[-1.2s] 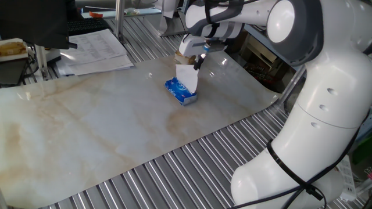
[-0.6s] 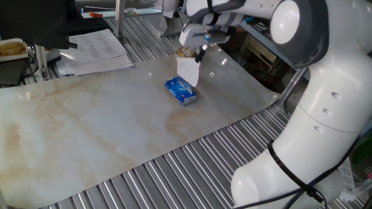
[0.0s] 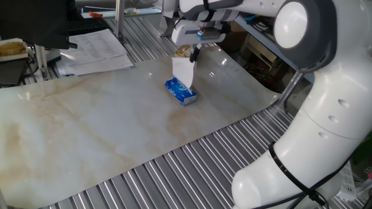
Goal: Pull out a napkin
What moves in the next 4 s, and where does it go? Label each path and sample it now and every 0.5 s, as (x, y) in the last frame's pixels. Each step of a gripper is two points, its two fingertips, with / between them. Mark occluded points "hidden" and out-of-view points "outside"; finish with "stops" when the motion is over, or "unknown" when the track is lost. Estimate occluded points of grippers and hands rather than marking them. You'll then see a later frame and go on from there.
white napkin: (184, 71) (181, 72) (178, 73) (175, 74) (174, 75) (174, 78) stops
robot gripper: (191, 62)/(194, 62) (188, 63)/(191, 63) (185, 65)/(188, 65) (182, 66)/(185, 66) (182, 68)/(185, 68) (182, 70)/(185, 70) stops

